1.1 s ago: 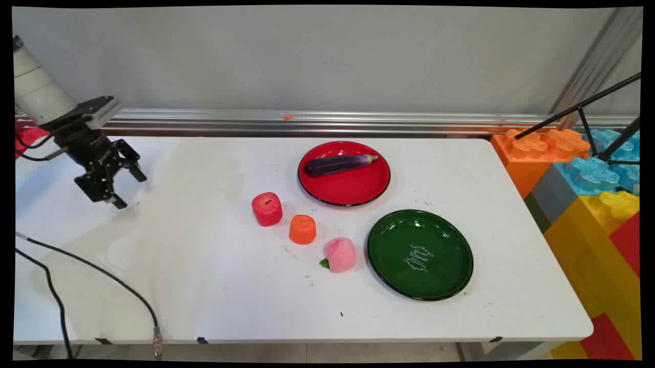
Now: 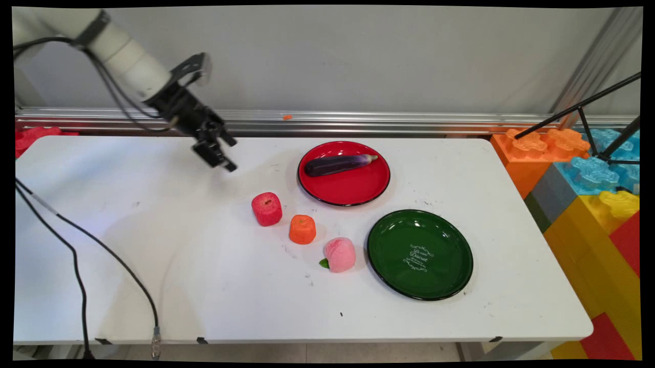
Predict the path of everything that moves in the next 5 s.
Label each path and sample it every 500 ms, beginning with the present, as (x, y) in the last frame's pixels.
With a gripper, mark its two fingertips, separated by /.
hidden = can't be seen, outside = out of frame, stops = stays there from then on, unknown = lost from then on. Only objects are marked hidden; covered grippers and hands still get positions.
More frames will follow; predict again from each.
purple eggplant: (339, 164) (339, 164) (339, 164) (339, 164) (339, 164) (339, 164) (339, 164) (341, 159) (343, 145) (322, 161) (292, 188)
black two-finger gripper: (232, 169)/(233, 143) (270, 166)/(269, 144) (308, 163)/(305, 145) (327, 169)/(323, 151) (337, 173)/(332, 154) (340, 174)/(334, 156) (337, 170)/(334, 159) (339, 164)/(336, 153) (341, 151)/(338, 141) (315, 167)/(315, 156) (282, 195)/(285, 181)

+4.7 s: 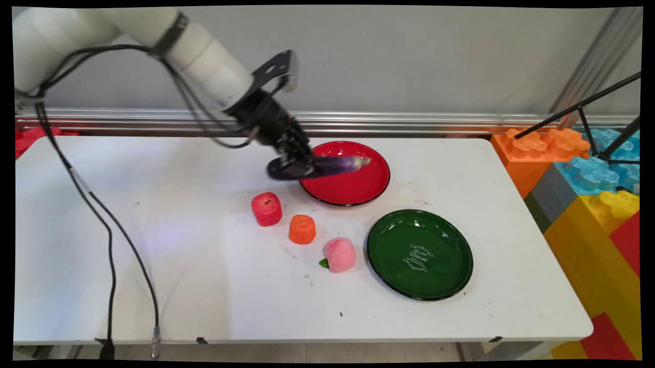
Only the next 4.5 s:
purple eggplant: (315, 167) (280, 199) (246, 232) (244, 247) (244, 259) (246, 266) (254, 270) stops
black two-finger gripper: (307, 173)/(308, 160) (270, 206)/(274, 191) (232, 239)/(241, 222) (231, 252)/(241, 236) (231, 263)/(241, 247) (234, 271)/(244, 254) (242, 275)/(252, 259) (242, 280)/(255, 257) (241, 285)/(258, 254) (239, 288)/(260, 251)

